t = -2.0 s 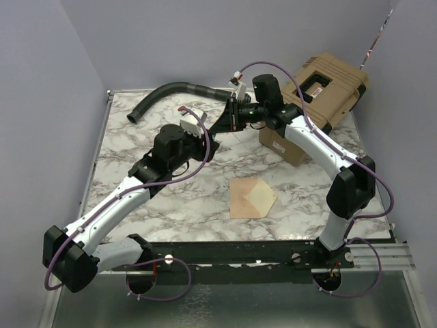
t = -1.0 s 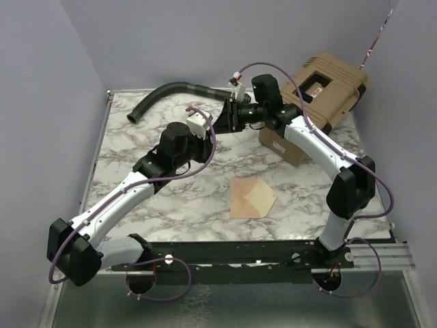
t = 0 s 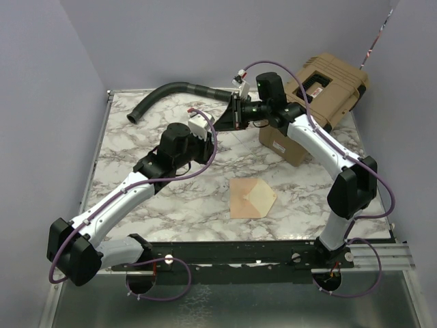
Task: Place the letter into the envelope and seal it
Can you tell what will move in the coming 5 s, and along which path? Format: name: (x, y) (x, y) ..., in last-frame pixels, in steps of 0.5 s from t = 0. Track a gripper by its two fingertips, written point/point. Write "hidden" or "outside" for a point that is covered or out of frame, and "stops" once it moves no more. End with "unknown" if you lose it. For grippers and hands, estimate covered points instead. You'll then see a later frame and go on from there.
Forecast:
green and white glue stick: (213, 138) (219, 136) (216, 153) hidden hidden hidden (194, 130) (194, 129) (197, 122) (210, 124) (215, 126)
robot's left gripper: (213, 146)/(216, 148) (219, 143)/(222, 145) (216, 162)/(219, 164) (195, 151)/(198, 151) (194, 143)/(198, 143) (195, 142)/(198, 142) (195, 140)/(199, 140) (195, 139)/(199, 139) (201, 128)/(205, 128) (217, 130)/(220, 132) (221, 133)/(224, 135)
robot's right gripper: (214, 128)/(215, 128) (223, 125)/(224, 126) (241, 108)/(242, 108) (230, 132)/(231, 131) (232, 154)/(234, 153) (228, 154)/(230, 153) (226, 159)/(231, 156) (219, 153)/(231, 149) (223, 126)/(236, 125) (220, 120)/(227, 119) (215, 118)/(216, 118)

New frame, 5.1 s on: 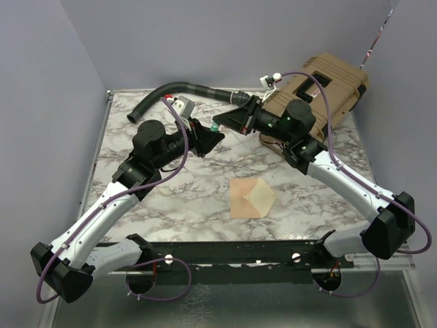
green and white glue stick: (215, 126) (229, 124) (230, 129) (228, 134) (226, 136) (221, 127) (211, 111) (207, 104) (205, 98) (205, 81) (205, 81)
robot's left gripper: (221, 132)/(224, 134) (223, 122)/(236, 131) (228, 130)/(233, 133) (233, 135)/(234, 135) (232, 133)/(232, 133) (227, 127)/(228, 128) (214, 106)/(215, 106) (212, 104)/(213, 104) (209, 99)/(210, 99) (209, 78)/(210, 78) (209, 77)/(209, 77)
robot's right gripper: (215, 117)/(216, 117) (231, 115)/(232, 114) (227, 125)/(227, 124) (224, 123)/(224, 123) (224, 126)/(224, 125) (230, 124)/(232, 120) (214, 122)/(219, 117) (211, 116)/(213, 115) (210, 113)/(210, 113) (214, 89)/(211, 93) (225, 91)/(232, 87)

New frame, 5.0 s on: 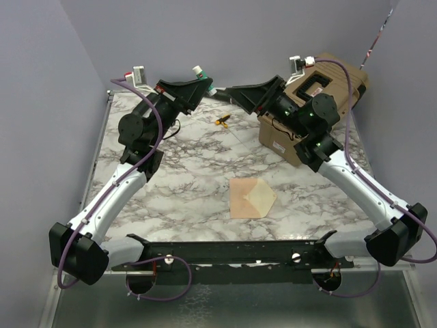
green and white glue stick: (205, 81) (206, 83) (206, 84) (207, 85) (213, 94) (217, 100) (209, 94) (208, 94) (207, 93) (208, 94) (212, 98)
robot's left gripper: (209, 77)/(209, 77) (211, 80)/(211, 80) (211, 81)/(211, 81) (210, 82)/(210, 82) (220, 97)/(220, 97) (221, 98)/(221, 99) (214, 91)/(214, 92) (213, 91)/(213, 91) (212, 91)/(212, 91) (211, 90)/(211, 90) (216, 95)/(216, 95)
robot's right gripper: (226, 89)/(231, 88) (214, 100)/(227, 85) (208, 94)/(213, 89) (208, 95)/(211, 92) (219, 111)/(220, 110) (221, 112)/(219, 114) (232, 102)/(235, 96) (209, 113)/(220, 98) (207, 105)/(217, 95) (211, 99)/(212, 99) (218, 107)/(218, 106)

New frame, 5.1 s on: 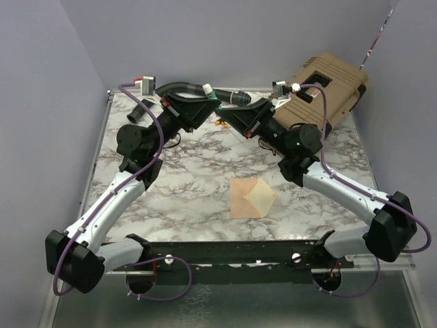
green and white glue stick: (213, 98) (204, 95) (197, 88) (195, 87) (192, 86) (200, 81) (205, 87) (205, 93) (205, 97) (204, 97) (212, 91)
robot's left gripper: (217, 97)/(217, 97) (208, 91)/(208, 92) (201, 85)/(201, 85) (200, 85)/(200, 85) (199, 84)/(198, 84) (198, 84)/(196, 78) (203, 86)/(200, 79) (203, 86)/(202, 84) (202, 88)/(201, 87) (200, 89)/(199, 88) (201, 91)/(197, 87)
robot's right gripper: (219, 109)/(219, 109) (227, 107)/(223, 103) (224, 102)/(239, 76) (197, 108)/(211, 85) (197, 95)/(203, 86) (202, 86)/(203, 85) (211, 90)/(212, 88) (211, 97)/(212, 95) (202, 109)/(215, 88) (197, 97)/(203, 86) (197, 94)/(200, 89)

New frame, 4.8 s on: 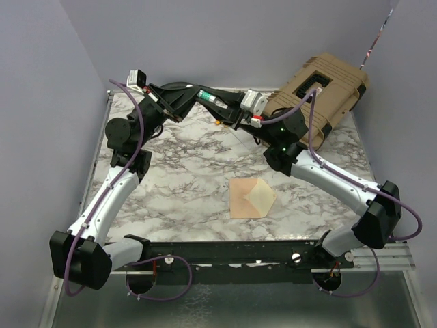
green and white glue stick: (203, 95) (221, 85) hidden hidden hidden hidden hidden hidden hidden hidden hidden
robot's left gripper: (200, 88)/(199, 87) (200, 105)/(198, 97) (201, 155)/(208, 149) (234, 185)/(235, 184) (238, 190)/(240, 189) (238, 192)/(238, 192) stops
robot's right gripper: (197, 94)/(200, 89) (209, 82)/(213, 79) (240, 151)/(244, 150) (249, 197)/(252, 196) (245, 189)/(249, 188) (243, 191)/(247, 190) (243, 196)/(246, 195) (242, 191)/(246, 190) (239, 203)/(243, 202) (244, 198)/(247, 198) (242, 192)/(246, 192)

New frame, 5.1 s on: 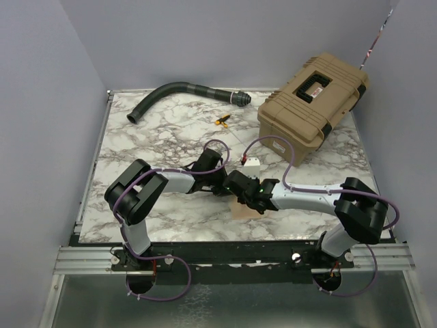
green and white glue stick: hidden hidden hidden hidden hidden hidden hidden hidden (262, 178) (262, 173) (262, 167)
robot's left gripper: (236, 193)/(236, 193) (236, 193)/(236, 193) (236, 193)/(236, 193) (236, 193)/(236, 193) (236, 193)/(236, 193) (236, 193)/(236, 193) (235, 191)/(235, 191) (230, 182)/(235, 180) (221, 183)/(227, 181) stops
robot's right gripper: (242, 194)/(245, 193) (243, 199)/(247, 199) (240, 192)/(244, 192) (242, 198)/(246, 198) (245, 195)/(249, 195) (245, 187)/(248, 187) (250, 179)/(253, 179) (264, 173)/(267, 174) (263, 174)/(265, 176) (268, 173)/(269, 176) (261, 168)/(262, 170)

